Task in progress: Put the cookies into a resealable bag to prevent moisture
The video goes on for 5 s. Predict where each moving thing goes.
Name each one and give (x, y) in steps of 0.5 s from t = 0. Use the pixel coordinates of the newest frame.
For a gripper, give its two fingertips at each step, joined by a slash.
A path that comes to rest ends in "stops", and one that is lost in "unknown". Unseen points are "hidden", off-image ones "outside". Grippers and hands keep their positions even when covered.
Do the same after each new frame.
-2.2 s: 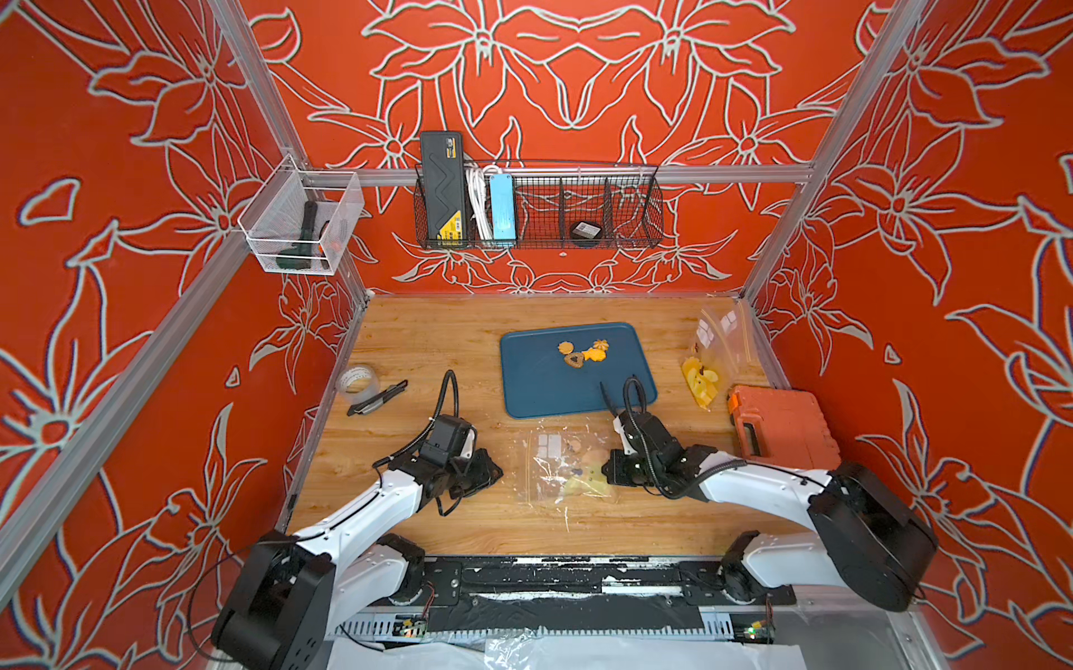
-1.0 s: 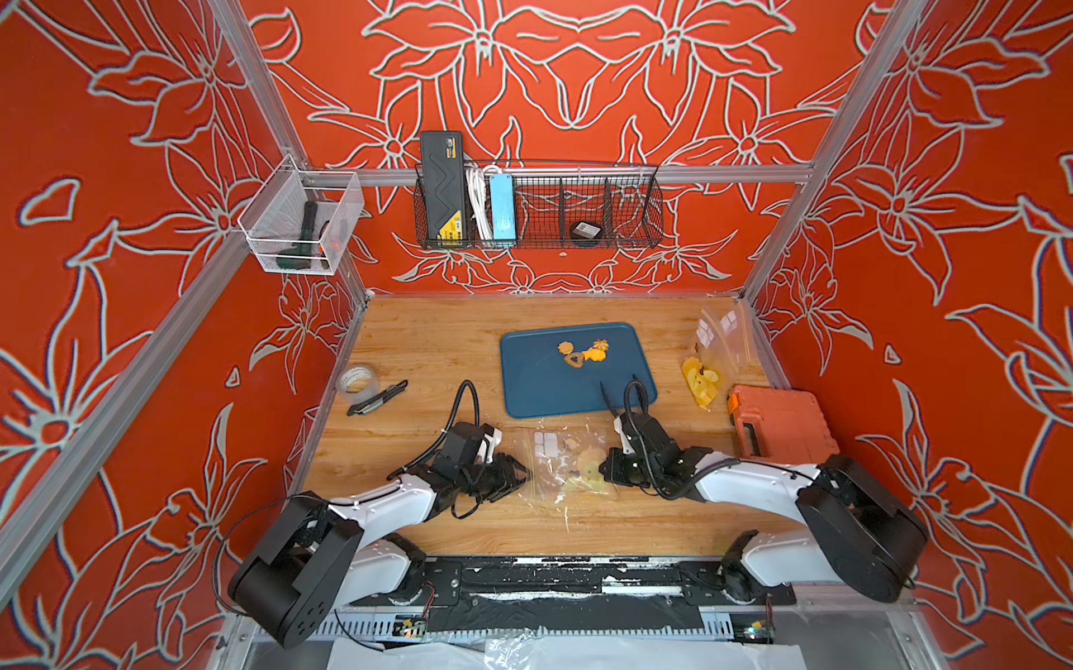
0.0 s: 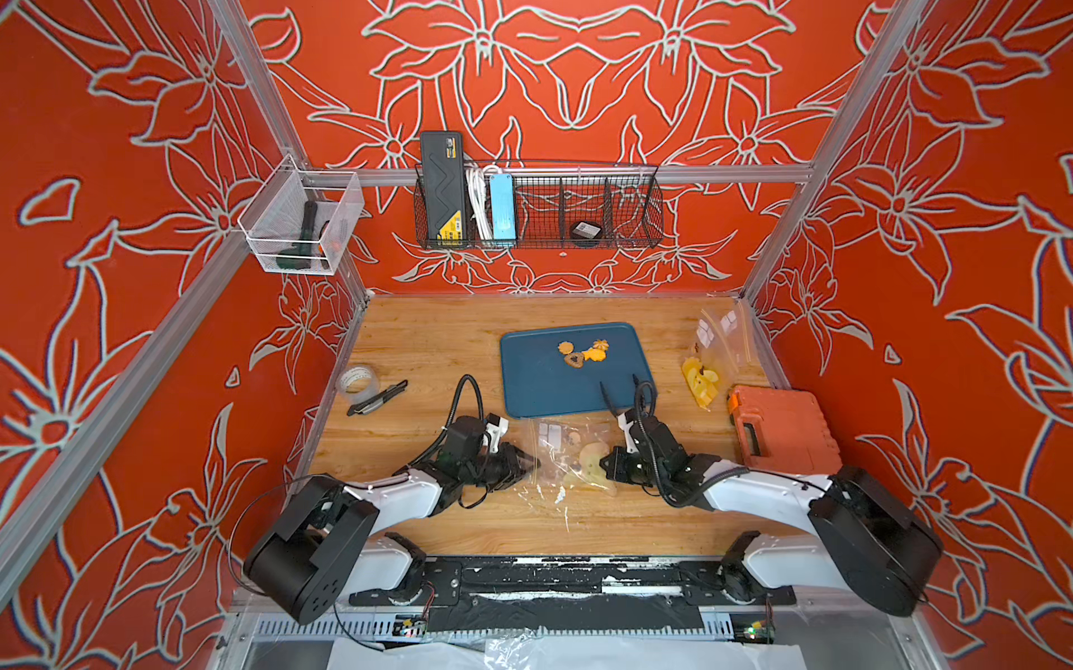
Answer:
clear resealable bag: (562, 457) (562, 457) (563, 459) (565, 461) (565, 461) (540, 414) (508, 381) (476, 380) (495, 396) (503, 395) (508, 391)
left gripper: (538, 459)/(531, 471) (535, 452)/(530, 461) (533, 450)/(528, 458) (531, 449)/(526, 457) (533, 454)/(528, 462) (513, 413)/(511, 422) (495, 380)/(494, 390) (488, 373)/(485, 382) (508, 392)/(506, 400) (510, 392)/(508, 401) (517, 391)/(515, 400)
right gripper: (600, 461)/(602, 469) (602, 462)/(603, 470) (603, 464)/(604, 473) (604, 467)/(605, 476) (602, 466)/(604, 474) (605, 448)/(610, 464) (613, 437)/(620, 460) (627, 442)/(637, 463) (628, 440)/(646, 444) (633, 437)/(648, 434) (631, 432)/(645, 426)

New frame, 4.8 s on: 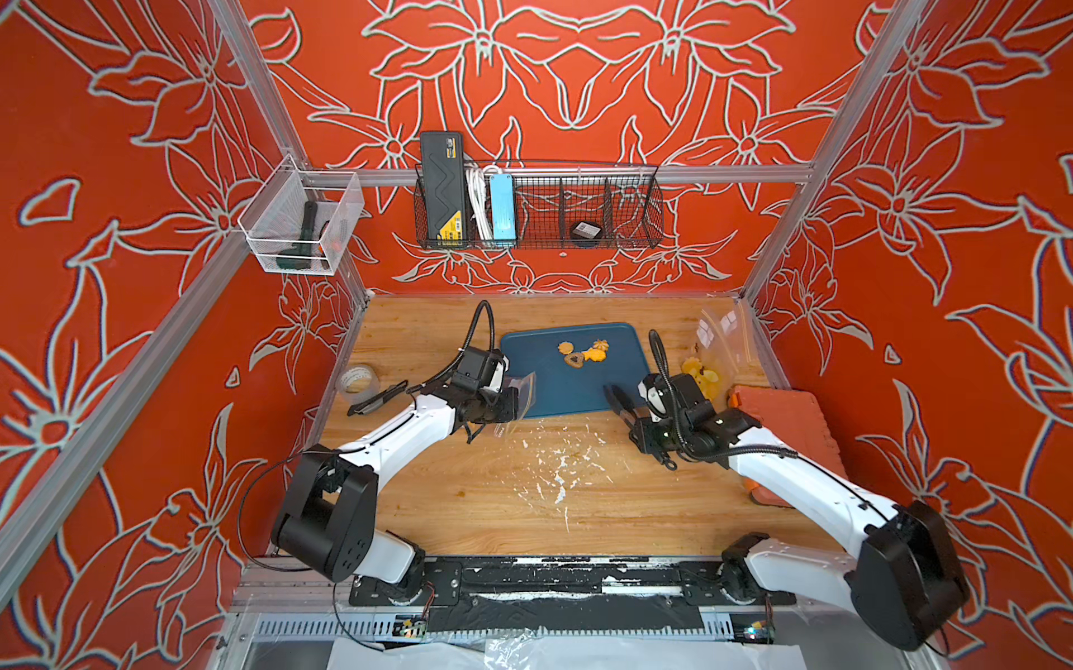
clear resealable bag: (510, 399) (506, 379) (504, 372) (502, 371) (506, 375) (510, 379) (516, 382) stops
black tongs: (639, 425) (629, 419) (612, 403) (604, 395) (604, 394) (605, 392) (590, 396) (583, 409) (563, 400) (560, 399) (583, 405)
brown heart-shaped cookie: (575, 360) (575, 360) (575, 360) (575, 360) (573, 358) (571, 356) (548, 362) (536, 380) (523, 370) (518, 382) hidden
left gripper: (516, 399)/(515, 407) (518, 380)/(516, 389) stops
right gripper: (635, 435)/(649, 430) (625, 427)/(639, 420) (612, 411)/(624, 404) (604, 404)/(616, 397) (607, 405)/(619, 398) (611, 406)/(622, 400) (597, 410)/(609, 402) (587, 419)/(599, 410) (568, 412)/(578, 404) (565, 410)/(575, 402) (590, 420)/(601, 412)

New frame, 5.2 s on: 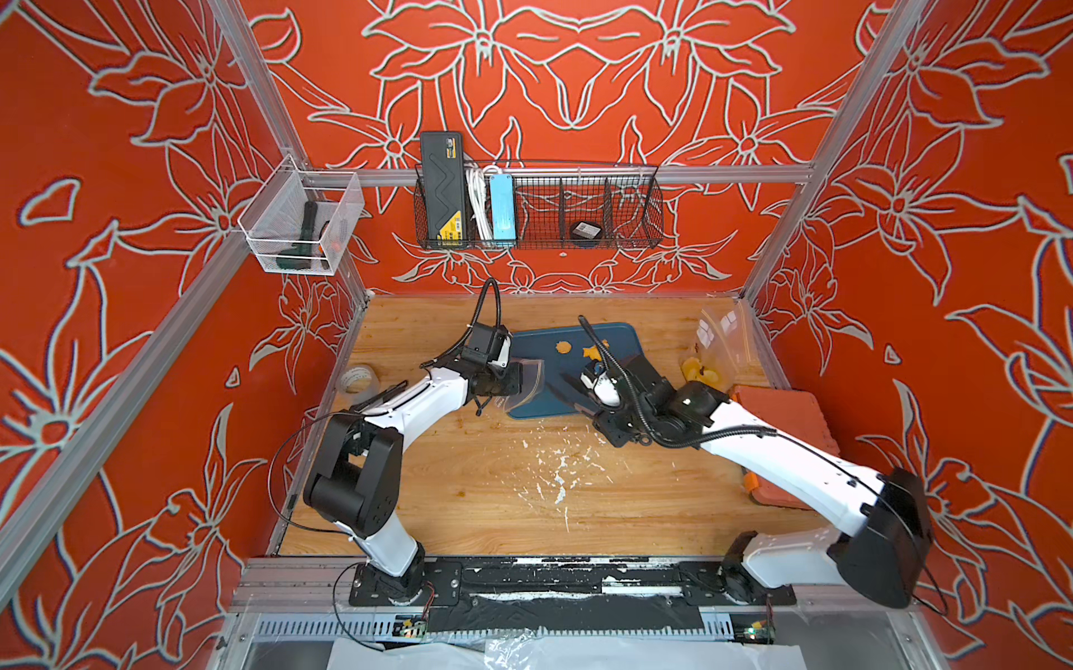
black tongs: (592, 407) (629, 395) (622, 381) (621, 381) (616, 393) (588, 395) (573, 394) (570, 394) (593, 394) (630, 380) (626, 368)
orange fish-shaped cookie: (593, 355) (593, 355) (592, 355) (589, 355) (585, 364) (547, 368) (533, 375) (527, 386) stops
right gripper: (600, 424)/(612, 415) (626, 405)/(641, 399) (620, 391)/(636, 384) (620, 390)/(633, 383) (619, 402)/(630, 395) (596, 406)/(606, 398) (578, 404)/(588, 395) (573, 406)/(584, 397) (598, 409)/(611, 400) (627, 389)/(644, 382) (620, 375)/(636, 369)

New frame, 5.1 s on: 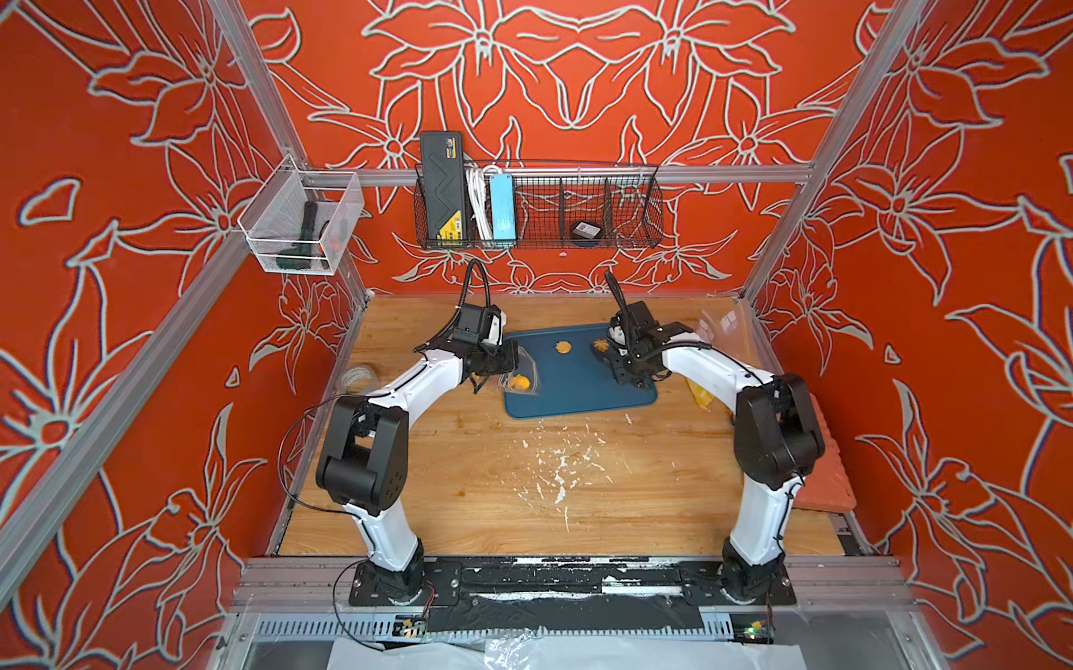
black tongs: (625, 367) (626, 369) (625, 383) (598, 396) (574, 398) (579, 401) (593, 404) (597, 395) (589, 374) (595, 384) (588, 397)
orange flower-shaped cookie: (600, 345) (602, 348) (597, 358) (558, 369) (529, 376) (520, 380) (516, 383) stops
round orange cookie: (563, 347) (563, 347) (563, 347) (563, 347) (563, 347) (563, 347) (563, 347) (563, 347) (563, 347) (568, 359) (553, 372)
right gripper: (619, 374)/(635, 367) (621, 376)/(634, 369) (628, 392)/(640, 385) (606, 408)/(616, 399) (585, 410)/(595, 402) (588, 414)/(599, 405) (599, 418)/(611, 409) (599, 409)/(612, 400) (588, 385)/(603, 378) (597, 393)/(608, 385) (595, 409)/(605, 401)

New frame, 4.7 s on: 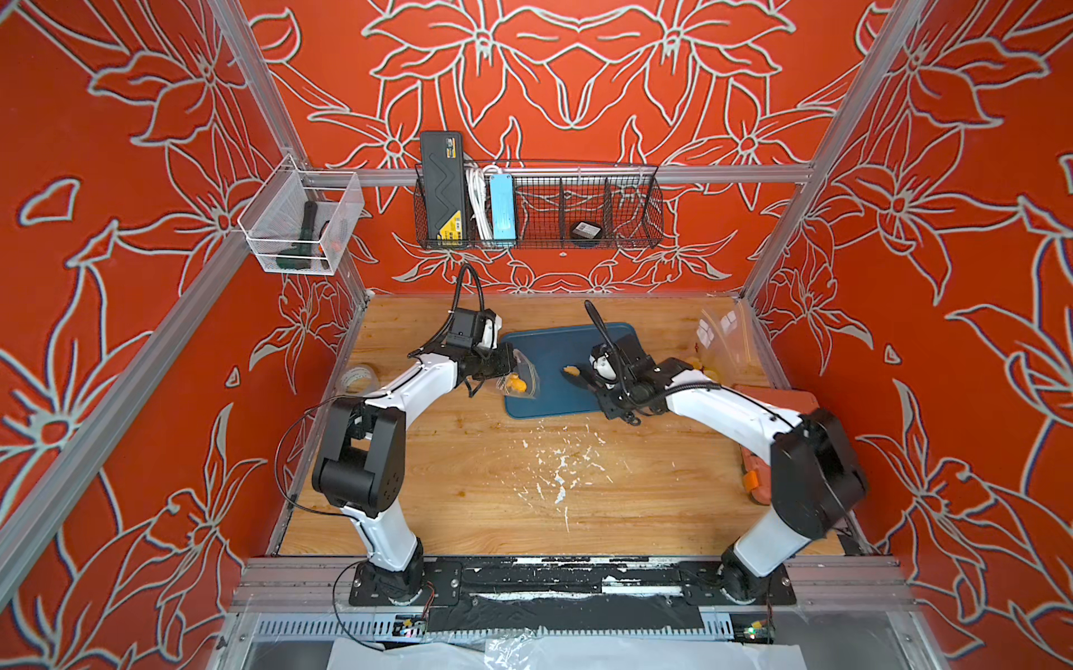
clear resealable bag: (515, 374) (516, 375) (516, 375) (516, 375) (516, 377) (516, 378) (522, 387) (544, 423) (562, 454) (558, 451) (576, 452)
black tongs: (602, 395) (575, 399) (557, 397) (592, 407) (644, 422) stops
brown heart-shaped cookie: hidden hidden hidden hidden hidden (508, 389) (511, 398) (534, 431) (555, 459) (553, 456) (574, 460)
orange fish-shaped cookie: (516, 385) (516, 385) (516, 387) (516, 387) (516, 387) (516, 389) (521, 395) (547, 430) (568, 459) (567, 456) (589, 456)
orange flower-shaped cookie: (511, 385) (513, 385) (513, 387) (513, 387) (513, 387) (513, 389) (517, 400) (542, 437) (565, 467) (563, 463) (585, 461)
round orange cookie: (572, 370) (536, 374) (518, 379) (518, 390) (520, 392) (521, 394) (527, 404) (552, 443) (573, 474) (572, 471) (592, 468)
left gripper: (511, 358)/(510, 367) (513, 358)/(511, 367) (513, 358)/(511, 367) (515, 358)/(513, 367) (515, 358)/(513, 367) (512, 358)/(511, 367) (523, 364)/(522, 373) (553, 399)/(551, 408) (573, 430)/(570, 439) (572, 429)/(568, 437) (585, 427)/(570, 448)
right gripper: (605, 405)/(615, 397) (585, 412)/(595, 404) (563, 409)/(573, 400) (592, 422)/(607, 412) (639, 430)/(654, 424) (633, 434)/(654, 430) (630, 418)/(645, 430) (621, 423)/(638, 446) (602, 449)/(629, 471) (589, 450)/(608, 469) (609, 437)/(618, 448)

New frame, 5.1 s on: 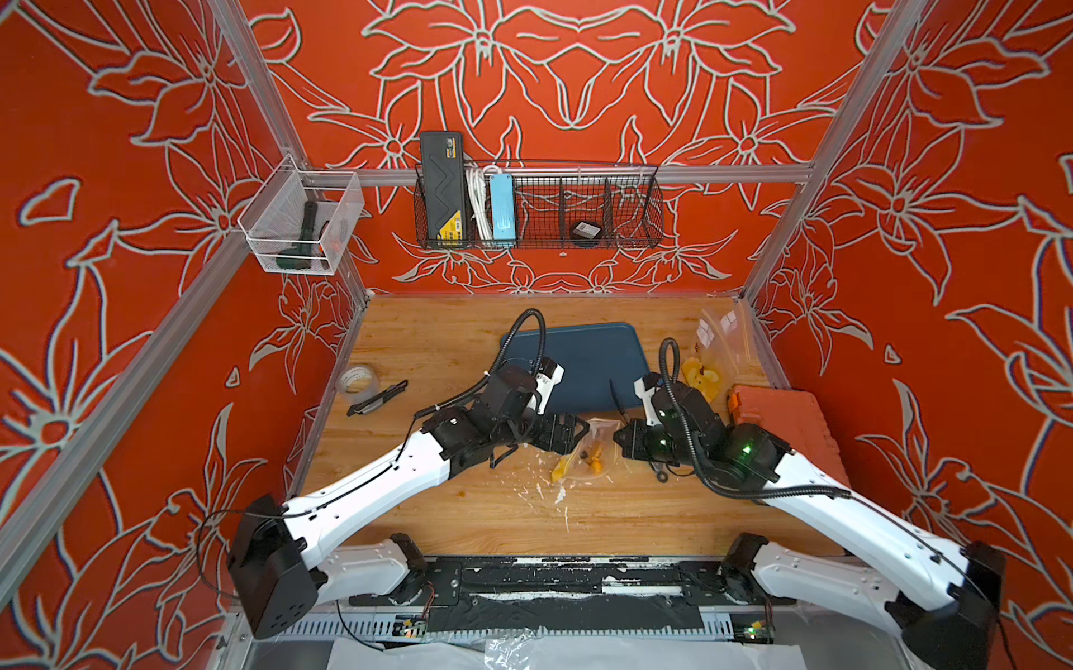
clear resealable bag: (580, 452) (600, 435) (599, 429) (603, 423) (606, 420) (607, 419) (597, 432) (576, 422) (571, 419) stops
brown heart-shaped cookie: (578, 461) (590, 457) (595, 446) (598, 444) (597, 444) (594, 444) (583, 457) (571, 452) stops
orange flower-shaped cookie: (590, 461) (597, 459) (599, 451) (601, 451) (599, 450) (593, 449) (577, 464) (568, 458) stops
round orange cookie: (597, 467) (607, 459) (612, 452) (610, 450) (606, 447) (601, 444) (597, 454) (594, 444) stops
left gripper: (588, 427)/(570, 451) (575, 439)/(552, 471) (570, 430)/(592, 467) (586, 436)/(600, 464) (592, 435)/(599, 461) (592, 428)/(590, 459) (575, 427)/(572, 451) (547, 415)/(542, 425) (541, 411)/(536, 419) stops
right gripper: (614, 434)/(620, 444) (630, 405)/(634, 414) (629, 389)/(634, 395) (625, 387)/(631, 394) (627, 387)/(634, 394) (633, 387)/(639, 394) (637, 385)/(644, 395) (613, 385)/(617, 393) (603, 382)/(607, 389) (600, 377)/(604, 383) (599, 374)/(602, 380)

